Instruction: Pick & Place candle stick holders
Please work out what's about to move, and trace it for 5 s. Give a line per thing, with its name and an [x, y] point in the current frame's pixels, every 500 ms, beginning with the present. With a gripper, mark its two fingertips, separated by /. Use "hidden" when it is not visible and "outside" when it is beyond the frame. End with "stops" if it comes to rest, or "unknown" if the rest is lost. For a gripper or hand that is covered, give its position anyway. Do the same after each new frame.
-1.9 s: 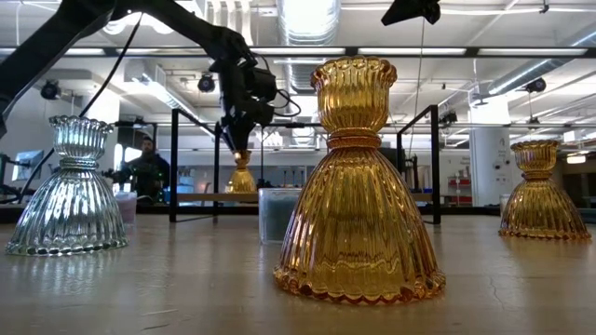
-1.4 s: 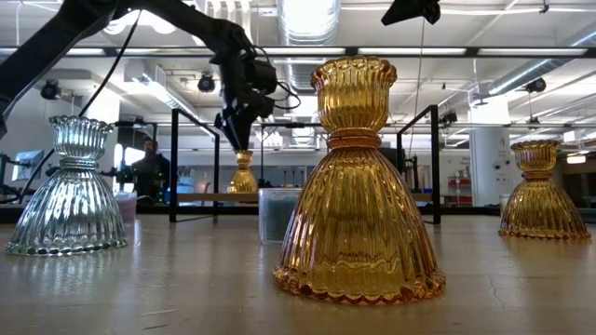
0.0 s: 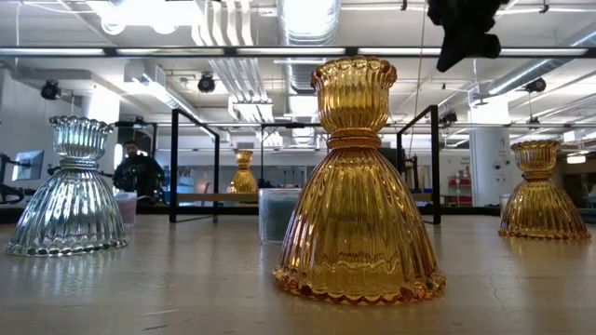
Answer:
robot's left gripper: [221, 1]/outside outside outside outside outside outside outside outside outside outside outside
robot's right gripper: [440, 70]/[441, 71] [454, 88]/[454, 88] [447, 90]/[447, 90] [435, 118]/[435, 118] [431, 124]/[431, 124] [429, 124]/[429, 124] [417, 92]/[417, 92] [419, 14]/[419, 14] [427, 11]/[427, 11] [401, 7]/[401, 7] [360, 69]/[361, 70]

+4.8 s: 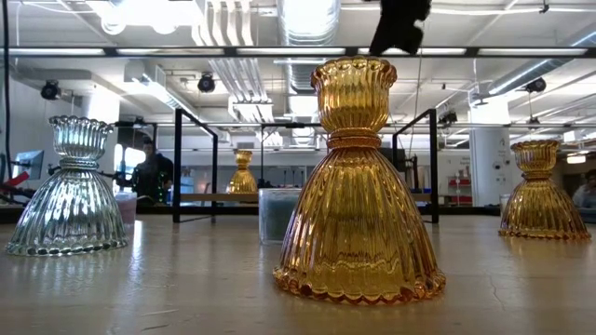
clear glass candlestick holder: hidden hidden hidden hidden hidden [331, 99] [329, 115] [326, 143] [322, 166] [319, 173] [318, 173]
robot's right gripper: [371, 54]/[371, 54] [350, 92]/[351, 101] [360, 145]/[359, 154] [354, 164]/[353, 172] [355, 165]/[355, 166] [342, 98]/[342, 99] [325, 98]/[326, 99] [326, 132]/[326, 132] [317, 151]/[317, 152] stops

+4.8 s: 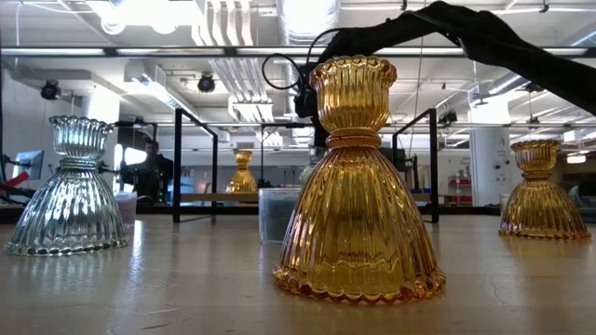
robot's left gripper: outside outside outside outside outside outside outside outside [201, 21]/[204, 12] stops
robot's right gripper: [315, 155]/[316, 155] [313, 153]/[315, 156] [308, 151]/[311, 156] [305, 152]/[309, 155] [314, 115]/[316, 118] [368, 2]/[367, 9] outside [497, 33]/[497, 39] [517, 97]/[517, 102] [534, 128]/[534, 133] [539, 146]/[539, 150]

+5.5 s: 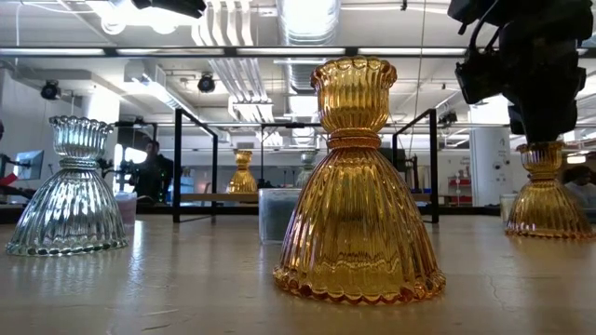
amber glass candlestick holder: [547, 193] [542, 192] [539, 192] [539, 192] [540, 192] [542, 192] [499, 129] [421, 121] [374, 116] hidden hidden
robot's right gripper: [538, 159]/[538, 160] [536, 158]/[536, 158] [522, 115]/[522, 115] [534, 137]/[535, 144] [532, 160]/[533, 166] [534, 165]/[534, 166] [494, 105]/[494, 107] [410, 97]/[410, 98] [374, 120]/[374, 120] [364, 144]/[364, 145] [370, 158]/[370, 158]

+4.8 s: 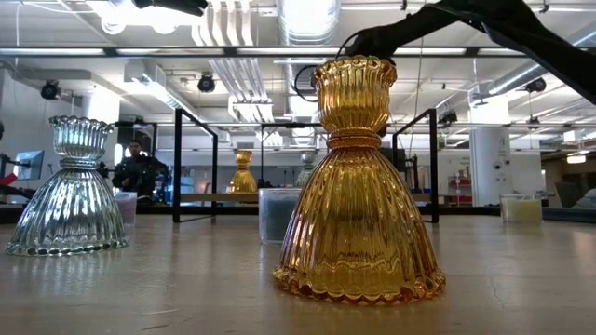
robot's right gripper: [369, 154]/[369, 154] [365, 159]/[365, 160] [362, 160]/[362, 160] [365, 161]/[365, 162] [365, 162]/[365, 163] [364, 161]/[364, 164] [364, 151]/[365, 154] [374, 92]/[375, 95] [433, 36]/[434, 40] [492, 101]/[495, 106] [500, 160]/[507, 166]

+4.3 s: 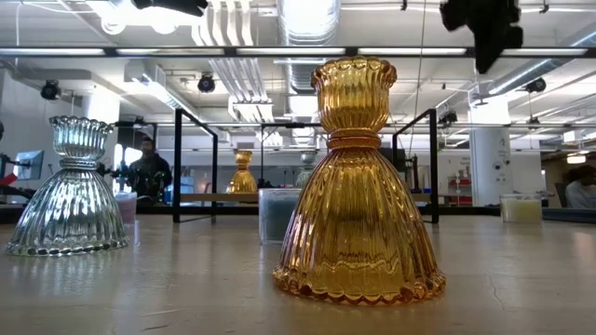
pale yellow candle in glass: [521, 208] [521, 208] [521, 208] [521, 208] [521, 208] [522, 208] [516, 186] [479, 128] [426, 80] hidden hidden
robot's right gripper: [479, 71]/[482, 75] [497, 140]/[500, 145] [518, 187]/[529, 193] [496, 179]/[511, 183] [508, 203]/[528, 205] [509, 219]/[531, 221] [504, 209]/[520, 211] [465, 135]/[479, 139] [399, 87]/[411, 93] [361, 114]/[369, 118] [341, 144]/[346, 147]

